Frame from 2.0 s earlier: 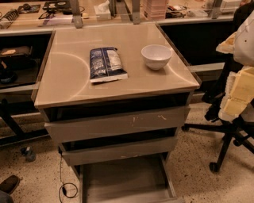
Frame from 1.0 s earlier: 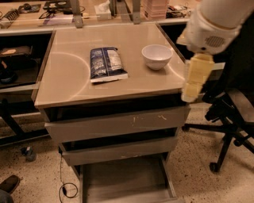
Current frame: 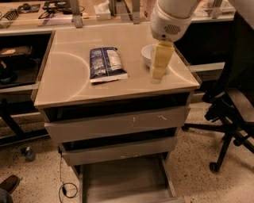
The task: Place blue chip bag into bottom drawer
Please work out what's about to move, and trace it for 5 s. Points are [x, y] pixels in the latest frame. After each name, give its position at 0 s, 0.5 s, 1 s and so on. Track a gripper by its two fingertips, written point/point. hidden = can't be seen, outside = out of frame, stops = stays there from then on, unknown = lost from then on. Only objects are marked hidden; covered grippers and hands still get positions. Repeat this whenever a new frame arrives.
robot gripper: [155, 81]/[154, 63] [144, 69]/[145, 52] [138, 66]/[139, 50] [130, 67]/[130, 51] [116, 69]/[116, 53] [113, 71]/[113, 55] [111, 74]/[111, 57] [110, 76]/[110, 59] [109, 79]/[110, 61] [106, 76]/[108, 62] [106, 73]/[107, 63]

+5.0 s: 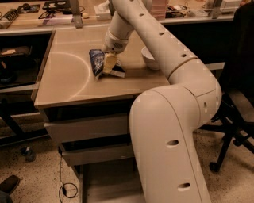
blue chip bag: [106, 64] [104, 62] [102, 61] [99, 60] [96, 59] [98, 63] [100, 67] [100, 74] [102, 78] [104, 84] [105, 90]
robot gripper: [106, 73]/[107, 63] [106, 69]/[106, 65] [104, 67]/[105, 64] [102, 66]/[103, 63] [100, 65]/[101, 62] [101, 67]/[102, 65] [103, 73]/[104, 69] [103, 79]/[104, 76] [104, 83]/[105, 80] [105, 89]/[106, 86] [106, 95]/[107, 92]

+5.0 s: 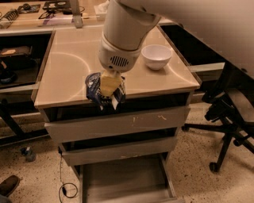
blue chip bag: [105, 90] [104, 103] [105, 116] [108, 129] [110, 143] [114, 153] [118, 163] [123, 171] [124, 175] [127, 180] [131, 187]
robot gripper: [106, 95]/[107, 92] [104, 108]/[105, 105] [105, 121]/[106, 117] [108, 133]/[108, 130] [110, 146]/[110, 143] [113, 155]/[114, 152] [118, 165]/[118, 162] [122, 173]/[122, 170] [124, 177]/[124, 174] [127, 181]/[127, 179] [131, 188]/[131, 186]

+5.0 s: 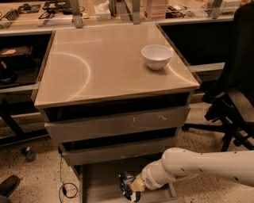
blue chip bag: [131, 187] [131, 187] [131, 188] [130, 188] [127, 189] [126, 190] [124, 190] [121, 190] [121, 188] [120, 186] [121, 184]
robot gripper: [131, 188]/[131, 186] [132, 188]/[131, 186] [132, 189]/[131, 186] [131, 189]/[131, 186] [129, 189]/[129, 186] [128, 190]/[127, 188] [126, 190]/[125, 188] [124, 190]/[123, 187] [123, 188]/[123, 186] [123, 185]/[123, 183] [124, 184]/[123, 182]

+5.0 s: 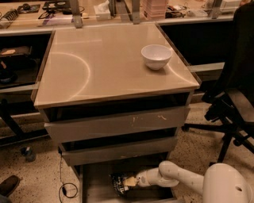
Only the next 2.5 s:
blue chip bag: [121, 184] [122, 184] [122, 184] [122, 184] [125, 189] [129, 193]

